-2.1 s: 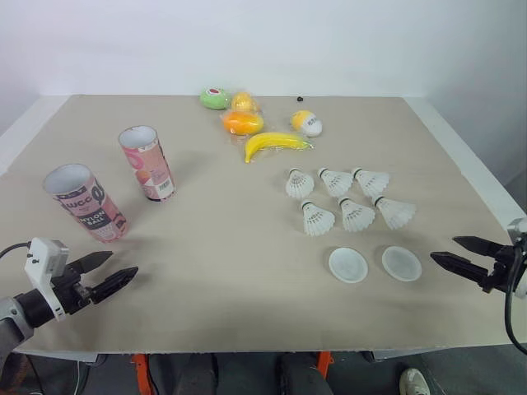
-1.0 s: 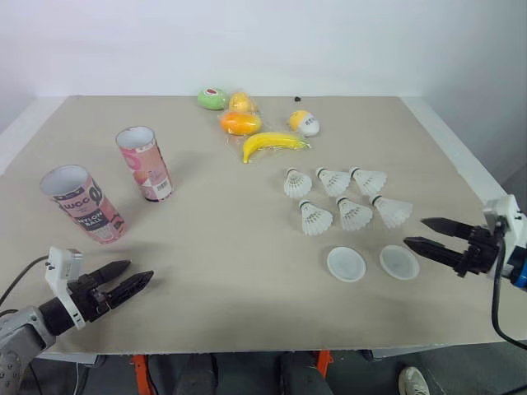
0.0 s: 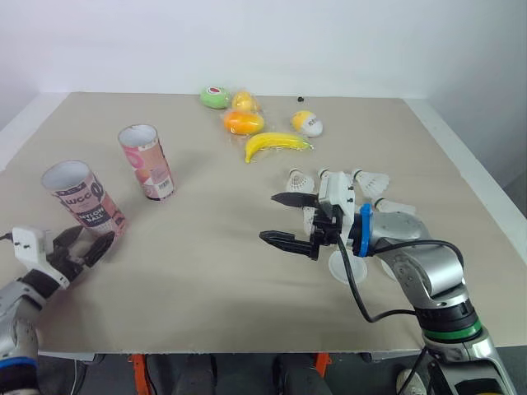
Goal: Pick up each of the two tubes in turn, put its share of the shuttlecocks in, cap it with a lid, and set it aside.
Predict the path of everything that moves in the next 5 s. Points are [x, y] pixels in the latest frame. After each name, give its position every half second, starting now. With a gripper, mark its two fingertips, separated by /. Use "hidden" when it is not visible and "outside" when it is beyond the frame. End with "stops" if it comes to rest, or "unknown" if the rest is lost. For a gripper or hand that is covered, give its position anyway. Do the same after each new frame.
pink tube with dark lettering: [86, 201] [88, 195] [94, 193] [99, 191] [120, 207] [144, 228] [158, 238] [166, 242] stops
white shuttlecock: [317, 218] [317, 218] [317, 218] [317, 218] [317, 218] [317, 218] [317, 218] [317, 218] [316, 218] [307, 214] [282, 205]
left gripper: [84, 225]/[114, 233] [95, 207]/[129, 215] [101, 205]/[134, 212] [106, 202]/[139, 210] [121, 217]/[144, 234] [138, 236]/[148, 266] [147, 241]/[153, 276] [157, 244]/[165, 277] stops
right gripper: [271, 197]/[259, 235] [277, 198]/[263, 237] [277, 199]/[263, 239] [277, 200]/[263, 241] [287, 209]/[270, 243] [301, 220]/[278, 245] [311, 225]/[285, 244] [315, 225]/[288, 241] [312, 221]/[292, 232] [304, 220]/[293, 226] [290, 216]/[286, 221]

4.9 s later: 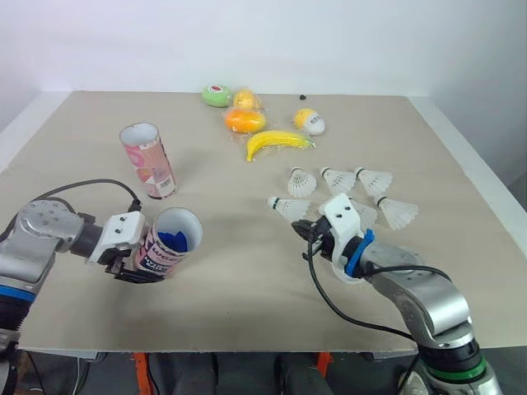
white shuttlecock: [291, 208] [245, 190] [211, 200] [174, 239] [173, 239] [175, 238] [174, 239] [173, 239] [175, 239] [175, 239] hidden
white shuttlecock: [300, 184] [300, 184] hidden [300, 184] [300, 184] [300, 184] [301, 181] [280, 170] [242, 166] [202, 211] [182, 235]
right gripper: [295, 221]/[291, 225] [269, 197]/[266, 204] [237, 200]/[235, 207] [216, 179]/[229, 227] [300, 180]/[278, 197] [298, 184]/[280, 195] [293, 184]/[287, 189] [283, 177]/[280, 182] [257, 175]/[253, 182] [226, 209]/[224, 218] [262, 164]/[260, 214]

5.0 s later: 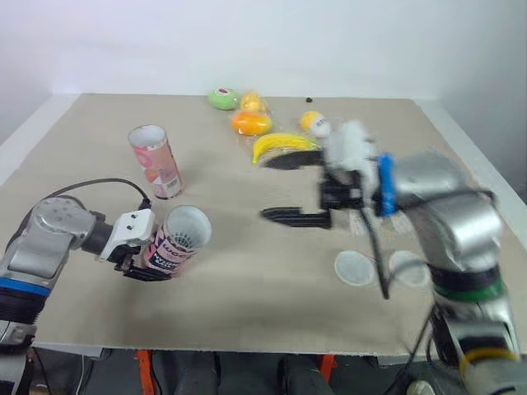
pink tube with dark lettering: [177, 241] [184, 243] [184, 244] [183, 245] [183, 245] [183, 241] [183, 239] [183, 240] [179, 241] [186, 237] [210, 226]
white shuttlecock: [356, 215] [356, 215] [350, 210] [344, 205] [312, 205] [241, 214] [200, 225] [192, 230] hidden hidden hidden
left gripper: [165, 244]/[172, 277] [175, 245]/[179, 281] [174, 246]/[178, 282] [173, 248]/[177, 283] [173, 247]/[176, 281] [174, 242]/[174, 277] [175, 240]/[174, 275] [174, 240]/[174, 275] [171, 241]/[172, 275] [181, 239]/[185, 273] [213, 233]/[218, 266]
right gripper: [262, 164]/[260, 214] [359, 218]/[332, 239] [352, 216]/[333, 230] [344, 214]/[334, 222] [316, 212]/[311, 218] [257, 209]/[253, 223] [217, 196]/[221, 228] [201, 203]/[204, 218] [186, 223]/[188, 231] [202, 234]/[206, 242] [268, 232]/[274, 251]

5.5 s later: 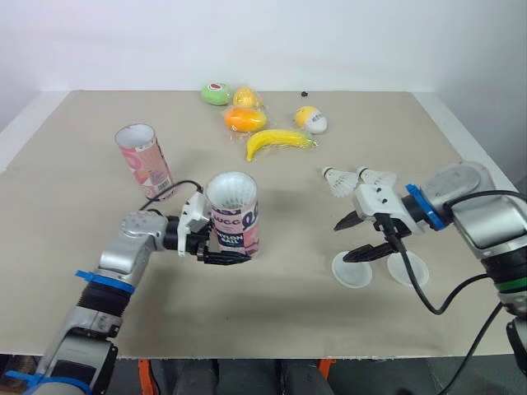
pink tube with dark lettering: [235, 215] [254, 239] [263, 240] stops
white shuttlecock: [233, 199] [256, 228] [263, 230] hidden hidden hidden hidden hidden hidden [267, 230] [267, 230]
round white plastic lid: [348, 265] [348, 265] [348, 265] [320, 251] [292, 236] [270, 224] [270, 223] [274, 226] [271, 221] [272, 213] [273, 217]
left gripper: [244, 226]/[251, 258] [260, 244]/[264, 277] [269, 246]/[273, 279] stops
right gripper: [333, 230]/[343, 259] [342, 235]/[351, 263] [346, 255]/[348, 261] [312, 237]/[314, 243] [279, 219]/[281, 225] [252, 205]/[255, 210] [253, 204]/[255, 209] [257, 207]/[261, 212] [255, 202]/[258, 208] [255, 195]/[258, 200] [254, 200]/[257, 205]

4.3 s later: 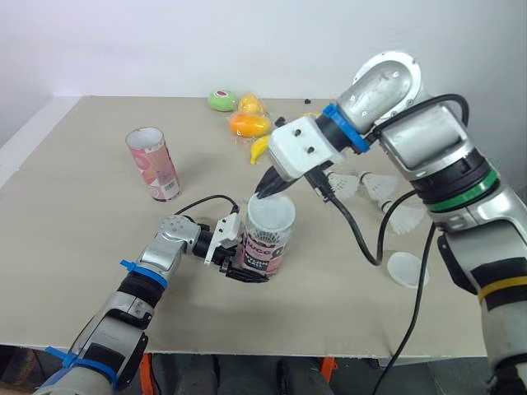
round white plastic lid: [271, 211] [274, 215] [270, 221] [269, 224] [268, 225] [267, 225] [265, 225] [267, 225] [268, 225] [264, 222] [262, 220]
left gripper: [268, 247]/[269, 280] [268, 247]/[268, 280] [268, 247]/[268, 280] [267, 248]/[268, 281] [266, 249]/[267, 282] [265, 249]/[266, 282] [265, 249]/[265, 282] [266, 249]/[266, 284] [268, 250]/[267, 286] [238, 242]/[236, 277] [222, 234]/[220, 270]
right gripper: [254, 193]/[258, 198] [256, 198]/[259, 203] [251, 202]/[254, 208] [242, 193]/[259, 219] [238, 189]/[264, 225] [256, 207]/[265, 220] [258, 222]/[261, 230] [284, 223]/[284, 248] [310, 224]/[307, 266] [287, 227]/[282, 270] [269, 225]/[261, 268]

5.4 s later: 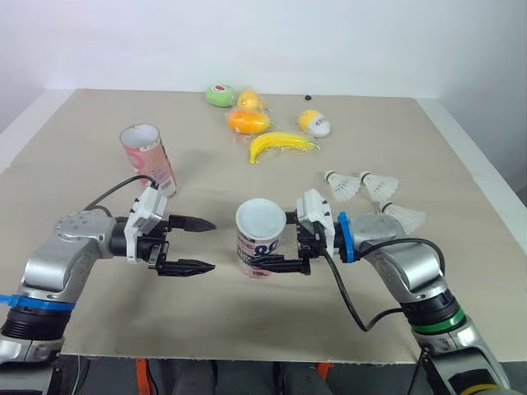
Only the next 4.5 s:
pink tube with dark lettering: [259, 238] [286, 207] [365, 205] [444, 203] [492, 203] [492, 205] stops
pink tube with barcode: [148, 163] [148, 163] [148, 163] [148, 163] [148, 163] [148, 163] [148, 163] [152, 162] [164, 158] [177, 157]
round white plastic lid: [261, 218] [295, 184] [382, 180] [468, 177] [521, 176] [523, 179] [524, 181] stops
left gripper: [217, 227]/[216, 267] [239, 213]/[240, 252] [256, 207]/[258, 245] [273, 200]/[276, 237] [264, 198]/[271, 230] [216, 200]/[230, 223] [167, 202]/[189, 216] [144, 197]/[170, 206] [159, 182]/[185, 191] [175, 175]/[203, 183]
right gripper: [257, 221]/[246, 263] [282, 200]/[267, 227] [354, 200]/[339, 222] [426, 200]/[411, 217] [447, 197]/[430, 212] [390, 189]/[370, 209] [333, 181]/[310, 205] [295, 176]/[270, 204] [286, 177]/[261, 208] [285, 176]/[259, 208]

